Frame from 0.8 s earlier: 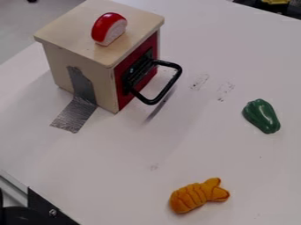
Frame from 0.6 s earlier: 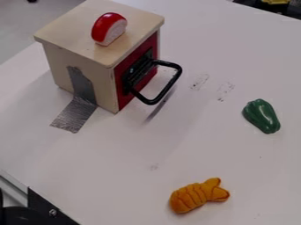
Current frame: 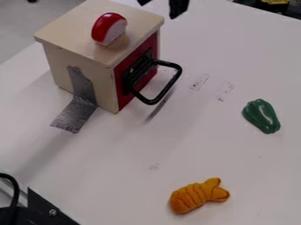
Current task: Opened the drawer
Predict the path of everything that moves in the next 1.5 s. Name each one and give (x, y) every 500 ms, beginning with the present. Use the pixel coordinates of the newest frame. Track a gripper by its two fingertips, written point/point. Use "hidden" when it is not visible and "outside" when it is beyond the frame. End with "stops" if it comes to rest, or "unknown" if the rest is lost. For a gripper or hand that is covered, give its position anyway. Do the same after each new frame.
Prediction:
red-fronted wooden drawer with black handle: (114, 60) (114, 60) (114, 60) (123, 64)
black robot gripper: (142, 5)/(173, 18) (166, 52)/(194, 72) (166, 84)/(191, 103) (173, 100)/(191, 112)

